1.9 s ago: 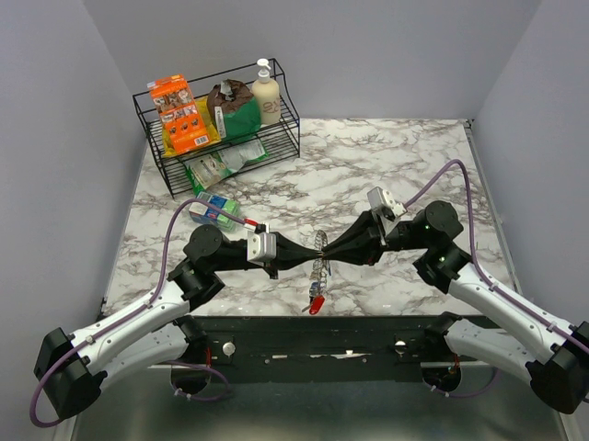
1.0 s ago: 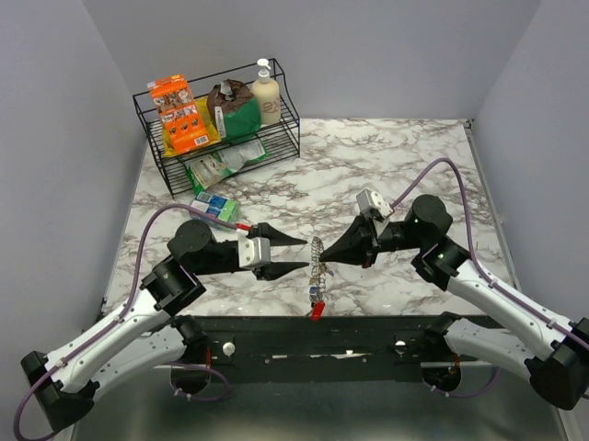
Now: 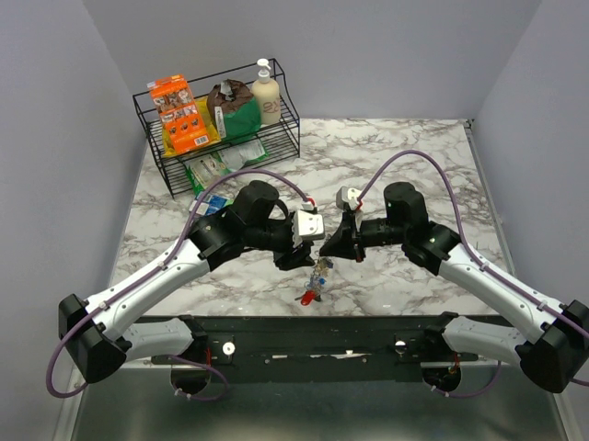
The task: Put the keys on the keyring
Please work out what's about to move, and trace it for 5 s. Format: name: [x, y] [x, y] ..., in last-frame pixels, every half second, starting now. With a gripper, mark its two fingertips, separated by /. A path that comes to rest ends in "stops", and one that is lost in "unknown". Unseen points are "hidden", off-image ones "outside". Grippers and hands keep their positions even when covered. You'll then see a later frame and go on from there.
large metal keyring with tagged keys: [318, 275] [318, 273] [316, 272] [317, 274] [319, 267] [318, 261] [319, 256] stops
robot's left gripper: [315, 246]/[316, 264] [318, 251]/[318, 258] [320, 252]/[320, 252] [320, 253]/[320, 253] [321, 251]/[321, 251] [322, 243]/[322, 243] [318, 237]/[318, 237] stops
robot's right gripper: [320, 252]/[320, 252] [319, 252]/[319, 252] [320, 251]/[320, 251] [320, 251]/[321, 242] [324, 245]/[330, 223] [327, 239]/[336, 212] [331, 240]/[337, 213] [331, 257]/[328, 233] [328, 253]/[326, 233] [325, 248]/[324, 235] [326, 240]/[326, 237]

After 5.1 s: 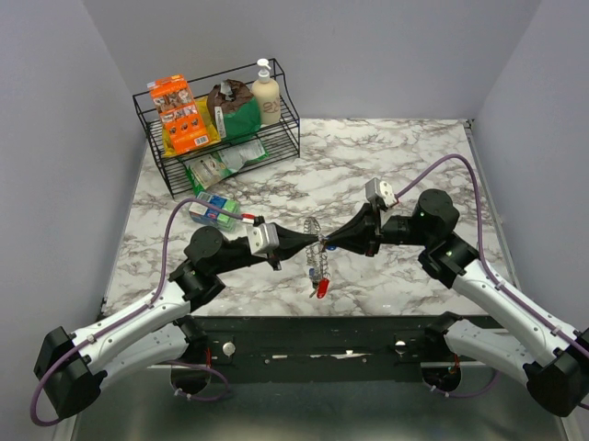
large metal keyring with tagged keys: [317, 256] [318, 256] [316, 257] [314, 259] [315, 261] [313, 269] [318, 269] [319, 268] [319, 267] [319, 265] [319, 260]
robot's left gripper: [319, 237]/[319, 237] [319, 238]/[319, 238] [320, 240]/[320, 240] [320, 241]/[320, 241] [320, 243]/[320, 243] [318, 249]/[318, 249] [321, 251]/[321, 251] [323, 247]/[323, 247] [325, 247]/[325, 247] [320, 246]/[321, 253] [316, 232]/[319, 255]
robot's right gripper: [326, 240]/[326, 238] [326, 240]/[326, 240] [325, 240]/[325, 240] [324, 243]/[324, 243] [324, 245]/[324, 245] [335, 256]/[338, 225] [329, 253]/[329, 233] [326, 253]/[325, 241] [325, 247]/[325, 247] stops

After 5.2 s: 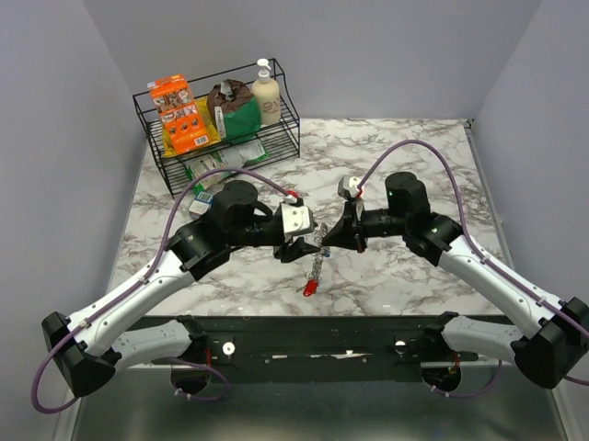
robot's left gripper: [319, 227]/[322, 249] [320, 235]/[323, 254] [324, 238]/[325, 244] [322, 238]/[322, 240] [323, 238]/[323, 238] [321, 247]/[321, 247] [321, 237]/[321, 237] [315, 226]/[315, 226] [317, 228]/[317, 228] [321, 230]/[321, 230] [322, 231]/[322, 231]
robot's right gripper: [322, 241]/[322, 241] [324, 244]/[324, 244] [324, 244]/[324, 244] [324, 244]/[324, 244] [324, 242]/[325, 240] [328, 236]/[335, 217] [331, 232]/[342, 211] [335, 228]/[347, 205] [336, 238]/[344, 211] [333, 239]/[340, 212] [332, 245]/[335, 224]

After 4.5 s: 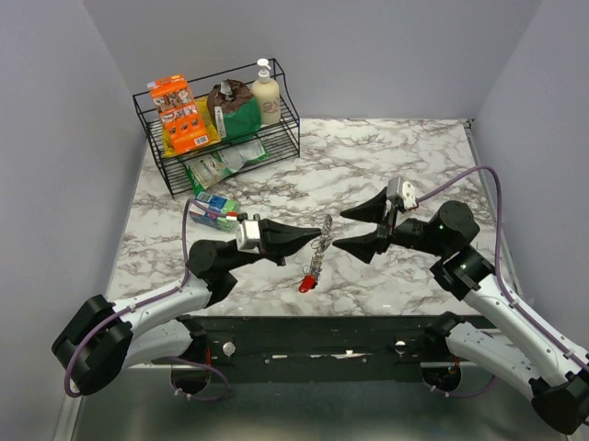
large metal keyring with tagged keys: [318, 254] [320, 253] [316, 255] [315, 255] [313, 252] [314, 254] [318, 255] [319, 256] [321, 258] [319, 264] [317, 269]
robot's left gripper: [321, 230]/[321, 230] [322, 231]/[322, 231] [324, 231]/[324, 231] [324, 232]/[324, 232] [324, 233]/[324, 233] [323, 232]/[323, 232] [322, 231]/[322, 231] [322, 232]/[322, 232] [322, 233]/[322, 233] [321, 238]/[321, 238] [314, 234]/[318, 249]
robot's right gripper: [334, 239]/[341, 212] [333, 245]/[335, 222] [331, 242]/[331, 235] [331, 239]/[331, 239] [329, 243]/[329, 243] [329, 248]/[329, 244] [336, 255]/[337, 231] [329, 243]/[329, 224] [325, 236]/[325, 233] [321, 241]/[321, 241] [320, 250]/[320, 250]

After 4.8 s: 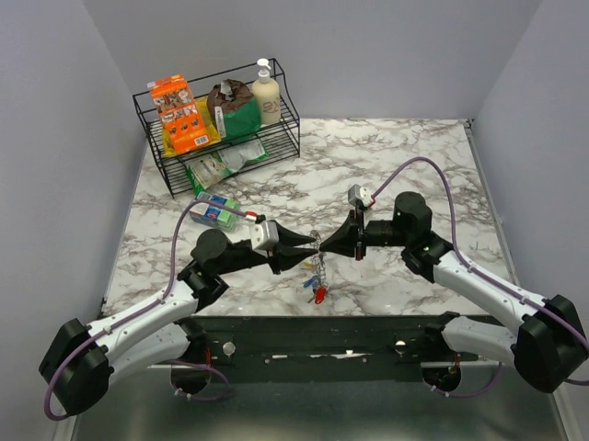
robot's left gripper: [316, 240]/[318, 248] [310, 245]/[314, 260] [317, 251]/[318, 263] [319, 255]/[319, 262] [320, 258]/[320, 258] [322, 257]/[322, 257] [325, 260]/[325, 260] [325, 254]/[325, 254] stops
robot's right gripper: [319, 247]/[319, 247] [320, 253]/[320, 253] [320, 255]/[320, 255] [320, 255]/[320, 255] [320, 255]/[320, 255] [321, 255]/[321, 255] [322, 250]/[328, 233] [329, 251]/[335, 235] [330, 258]/[333, 246] [330, 256]/[333, 246] [330, 254]/[331, 251]

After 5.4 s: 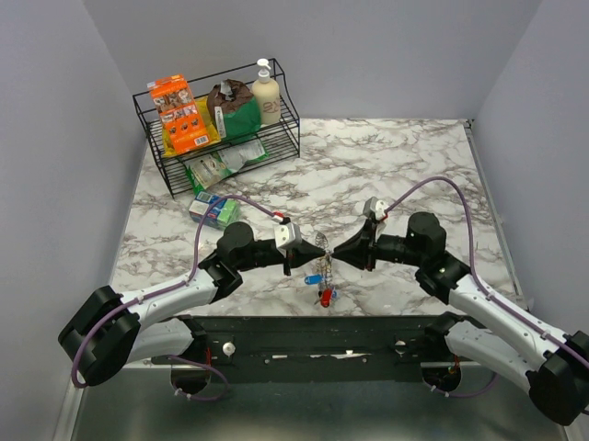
large metal keyring with tagged keys: [323, 269] [323, 271] [323, 271] [323, 271] [323, 271] [322, 271] [321, 271] [330, 245] [361, 209] [364, 210] [359, 229]
robot's left gripper: [326, 252]/[326, 252] [326, 255]/[326, 255] [326, 254]/[326, 254] [327, 254]/[327, 254] [326, 254]/[326, 254] [325, 254]/[325, 254] [324, 254]/[324, 254] [337, 225]/[337, 225] [367, 186]/[367, 186] [367, 191]/[367, 191] [357, 215]/[357, 215]
robot's right gripper: [332, 254]/[334, 250] [331, 254]/[333, 247] [328, 255]/[329, 248] [330, 254]/[332, 246] [336, 259]/[346, 235] [337, 260]/[349, 232] [337, 258]/[350, 230] [340, 258]/[353, 229] [349, 261]/[362, 230] [354, 260]/[370, 231] [354, 261]/[370, 231]

